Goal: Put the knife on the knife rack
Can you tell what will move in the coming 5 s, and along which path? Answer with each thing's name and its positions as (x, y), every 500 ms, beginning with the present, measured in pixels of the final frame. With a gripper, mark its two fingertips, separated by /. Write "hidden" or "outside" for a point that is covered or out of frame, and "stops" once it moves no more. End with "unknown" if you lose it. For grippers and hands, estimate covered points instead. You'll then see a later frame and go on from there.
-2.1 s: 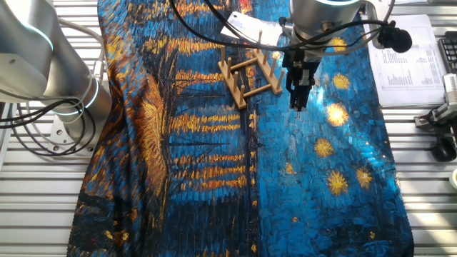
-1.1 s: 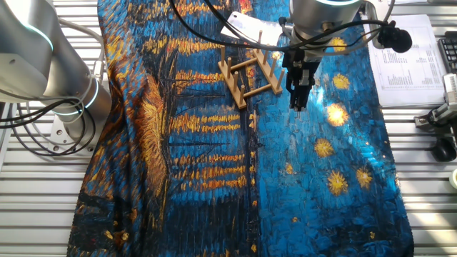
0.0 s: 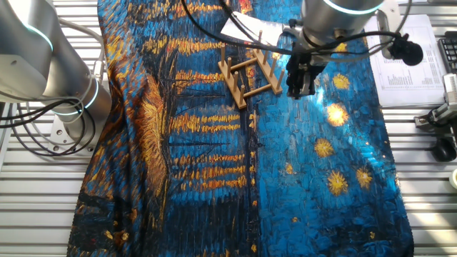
gripper: (290, 81)/(291, 97) (292, 89)/(292, 89) (292, 86)/(292, 86) (292, 73)/(292, 73) (298, 50)/(298, 50) (305, 39)/(305, 39) (312, 38)/(312, 38) (315, 38)/(315, 38) (316, 39)/(316, 39) (315, 40)/(315, 40) (310, 29)/(310, 29)

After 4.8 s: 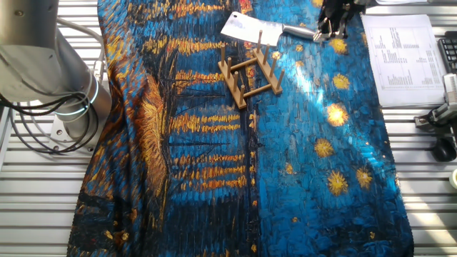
gripper: (316, 38)/(316, 38) (305, 20)/(305, 23) (300, 14)/(300, 19) (300, 12)/(299, 22) (303, 6)/(302, 18) (300, 3)/(299, 14) (300, 3)/(298, 14) (297, 5)/(296, 16) (295, 8)/(293, 19) (293, 12)/(291, 23) (292, 12)/(291, 23)

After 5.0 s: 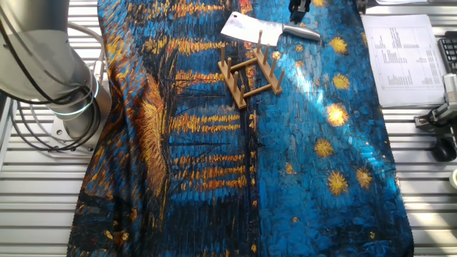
gripper: (292, 13)/(291, 23) (292, 15)/(292, 25) (293, 18)/(291, 29) (295, 21)/(292, 32) (294, 22)/(292, 33) (294, 23)/(291, 34) (293, 24)/(291, 34) (292, 24)/(290, 34) stops

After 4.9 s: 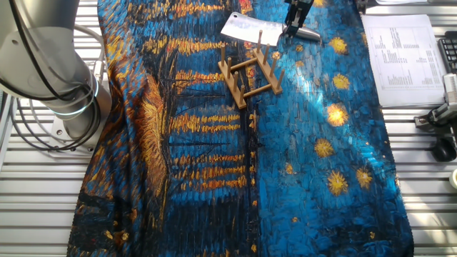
steel cleaver knife: (266, 30) (266, 30) (266, 30) (266, 30) (266, 30) (266, 30) (266, 30) (266, 31) (267, 30) (270, 28) (274, 24)
gripper: (290, 25)/(287, 35) (290, 25)/(287, 35) (289, 26)/(287, 36) (289, 25)/(286, 35) (288, 25)/(286, 35) (288, 26)/(286, 36) (288, 26)/(286, 36) (288, 27)/(286, 34) (289, 27)/(287, 32) (290, 26)/(289, 32) (296, 21)/(295, 27)

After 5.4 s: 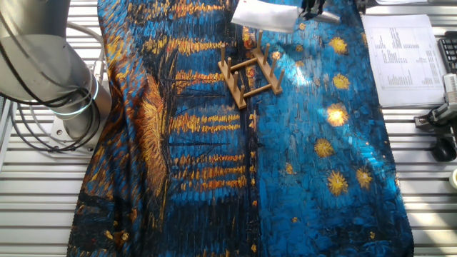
steel cleaver knife: (279, 16) (283, 13) (285, 12) (286, 14) (286, 16) (285, 21) (279, 25) (273, 28) (271, 31) (269, 35) (268, 37)
gripper: (303, 10)/(302, 17) (306, 5)/(306, 12) (307, 4)/(308, 11) (307, 2)/(308, 9) (306, 2)/(308, 10) (303, 5)/(306, 13) (296, 7)/(298, 15) (291, 8)/(293, 17) (288, 11)/(291, 19) (287, 12)/(290, 20) (284, 14)/(287, 22)

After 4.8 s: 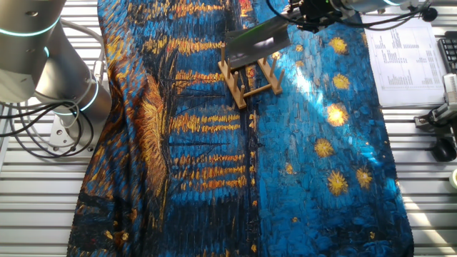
steel cleaver knife: (268, 36) (267, 39) (266, 40) (266, 42) (265, 44) (265, 46) stops
gripper: (286, 13)/(289, 21) (283, 15)/(286, 23) (283, 16)/(286, 24) (283, 18)/(286, 27) (283, 20)/(285, 28) (284, 24)/(286, 32) stops

